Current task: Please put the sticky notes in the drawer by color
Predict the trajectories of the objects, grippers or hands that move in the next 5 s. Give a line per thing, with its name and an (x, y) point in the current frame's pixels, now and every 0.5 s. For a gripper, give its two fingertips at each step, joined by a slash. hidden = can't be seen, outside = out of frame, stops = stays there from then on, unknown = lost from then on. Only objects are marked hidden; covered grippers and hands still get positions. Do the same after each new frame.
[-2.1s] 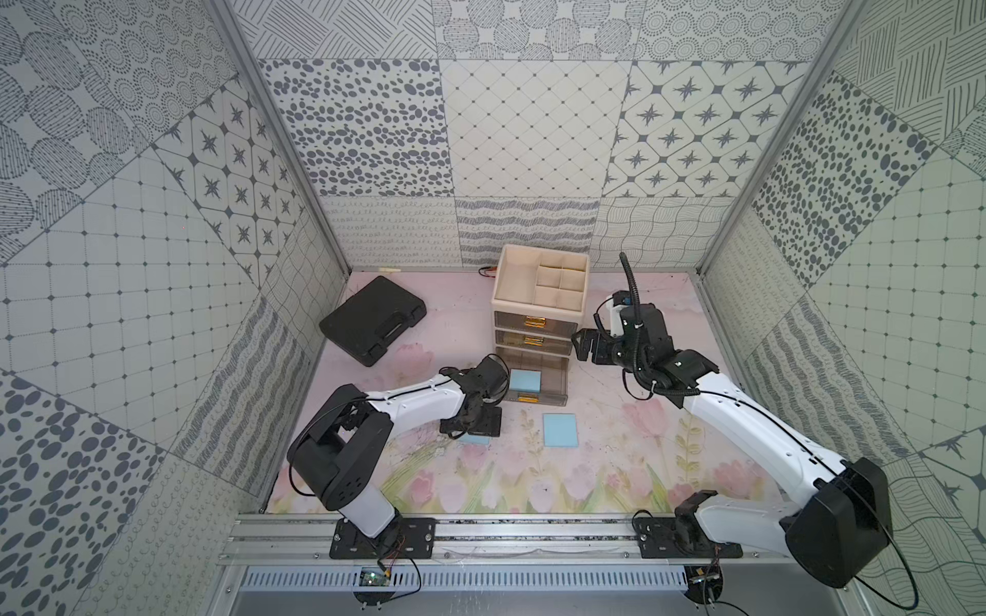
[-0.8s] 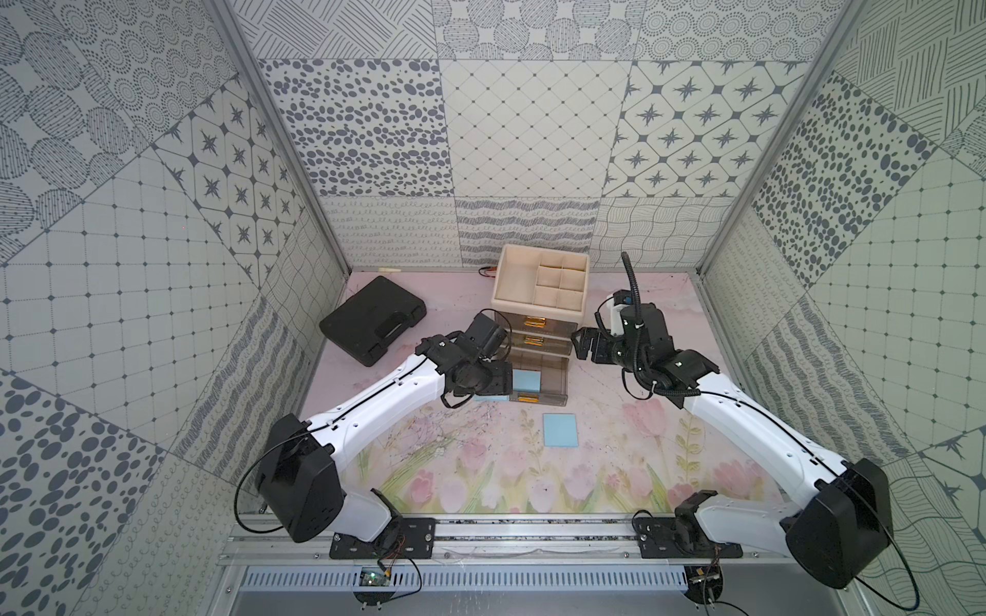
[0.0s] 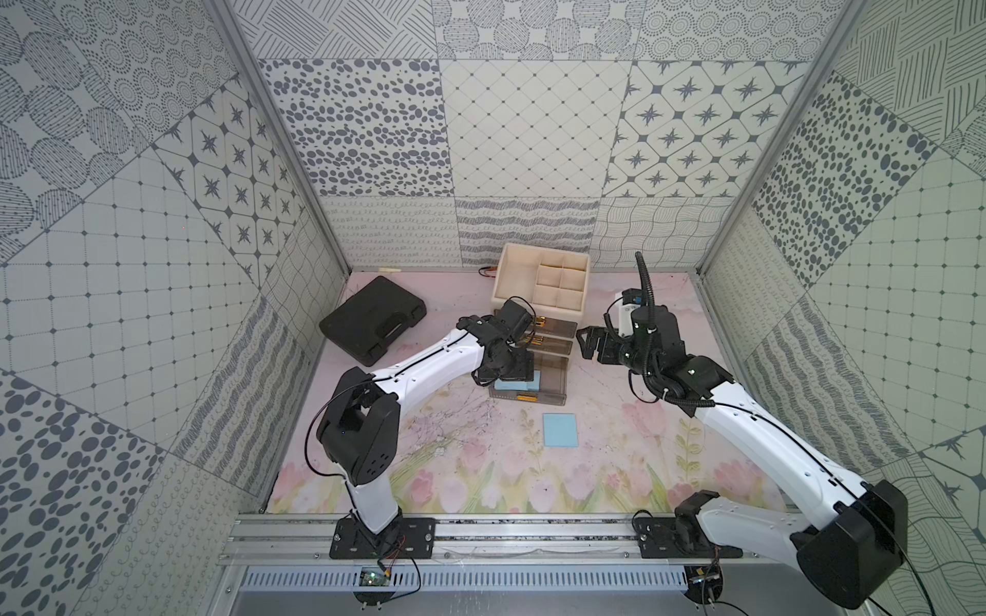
robot's left gripper: (498, 375)/(529, 374) (502, 373)/(536, 372) (505, 365)/(530, 364) (518, 384)/(520, 384) (523, 380)/(525, 380) (520, 402)/(561, 405) (540, 436)/(582, 438) (545, 436)/(586, 437) (543, 433)/(581, 435) (546, 434)/(576, 436) (543, 439)/(575, 442)
robot's right gripper: (578, 333)/(613, 336) (578, 335)/(613, 338) (578, 338)/(613, 341) (577, 340)/(613, 343) (579, 339)/(614, 342) (584, 342)/(621, 344) (607, 349)/(647, 350) (616, 363)/(655, 365) stops

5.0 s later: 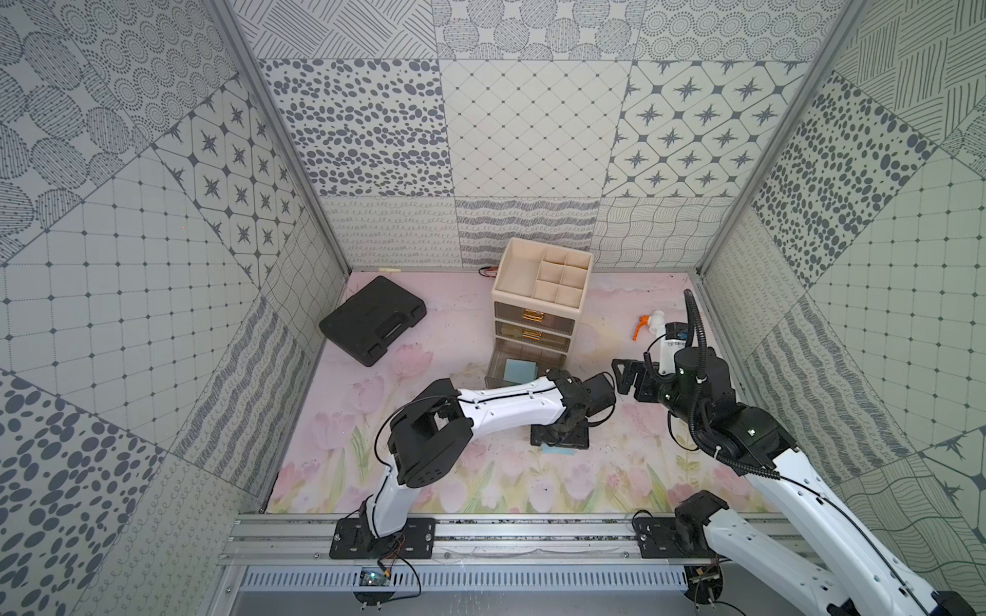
blue sticky note pad: (559, 436) (546, 414) (533, 392) (522, 373) (520, 370) (519, 366) (518, 363) (518, 362) (519, 360) (520, 358) (523, 351)
robot's left gripper: (543, 440)/(575, 443) (531, 406)/(566, 404) (509, 377)/(541, 373) (506, 379)/(537, 376) (504, 376)/(533, 373) (500, 371)/(535, 363) (504, 375)/(509, 373) (489, 403)/(490, 403) (497, 403)/(498, 402) (511, 390)/(511, 389) (520, 374)/(521, 373)
robot's right gripper: (614, 362)/(652, 366) (605, 352)/(643, 355) (601, 347)/(639, 350) (601, 345)/(638, 349) (600, 349)/(637, 353) (600, 353)/(636, 358) (600, 353)/(633, 358) (596, 288)/(615, 289) (547, 249)/(569, 248) (530, 223)/(552, 222) (531, 235)/(552, 233)

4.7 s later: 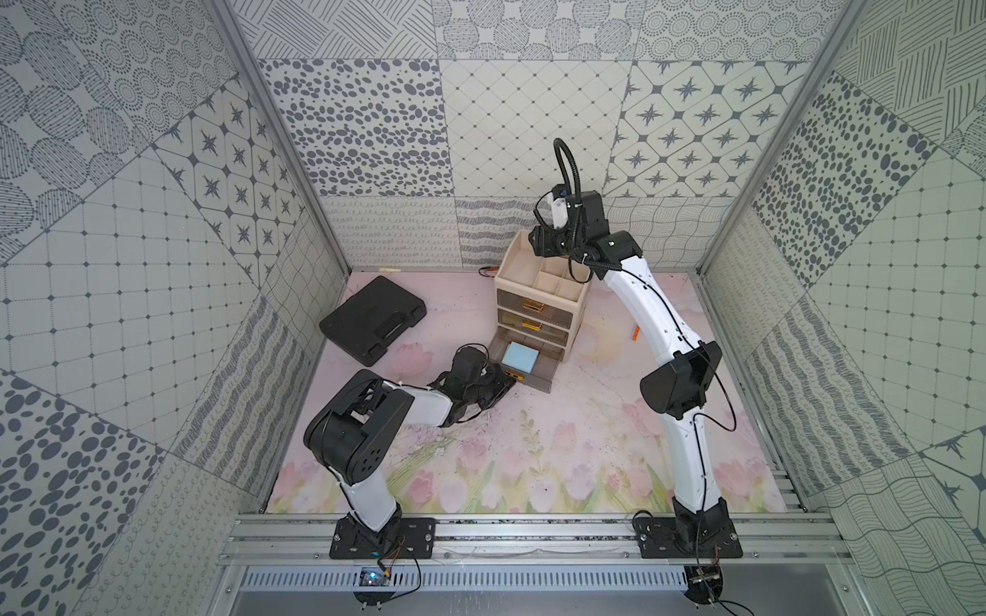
blue sticky note pad: (521, 357) (525, 347) (530, 339) hidden hidden hidden hidden hidden hidden hidden hidden
translucent drawer with orange handle: (522, 362) (527, 355) (530, 349) stops
robot's left gripper: (515, 382)/(515, 381) (523, 372)/(524, 371) (531, 355)/(532, 355) (536, 348)/(536, 347) (541, 357)/(541, 357) (517, 357)/(518, 356) (508, 353)/(509, 353) (514, 338)/(514, 338) (512, 335)/(516, 332) (496, 346)/(509, 336) (458, 343)/(483, 333)
robot's right gripper: (531, 235)/(553, 233) (531, 235)/(549, 233) (532, 234)/(545, 233) (531, 241)/(541, 239) (519, 255)/(529, 253) (526, 255)/(535, 252) (525, 255)/(534, 253) (526, 255)/(534, 253) (529, 256)/(538, 253) (553, 263)/(569, 260) (608, 303)/(641, 302)

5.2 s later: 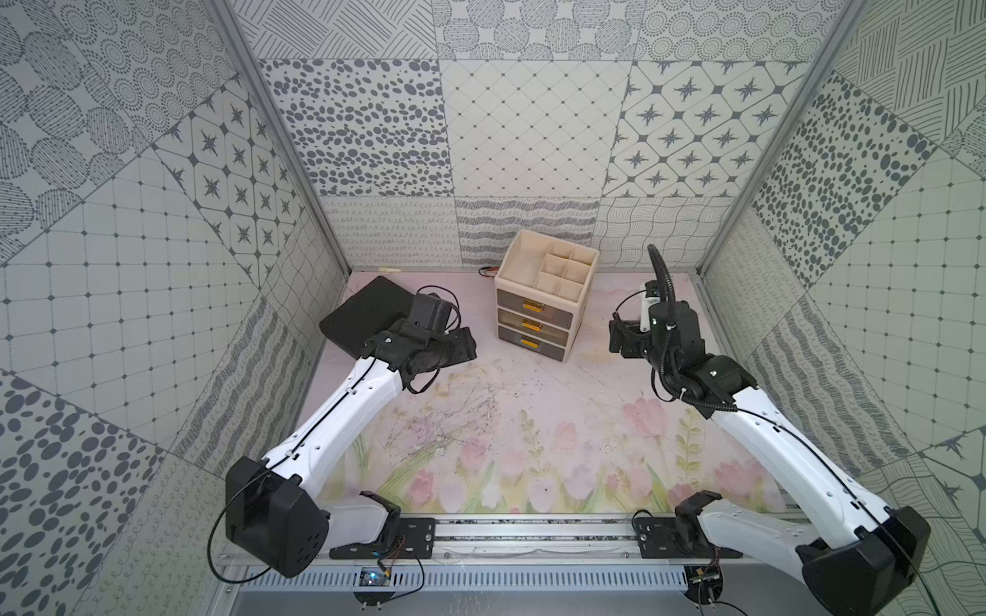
robot's left gripper: (445, 353)/(474, 344) (407, 376)/(445, 369) (395, 377)/(432, 373) (393, 369)/(429, 366) (392, 360)/(428, 357) stops
robot's right gripper: (611, 324)/(651, 324) (629, 349)/(672, 349) (628, 359)/(666, 359) (631, 351)/(668, 353) (631, 346)/(667, 348) stops

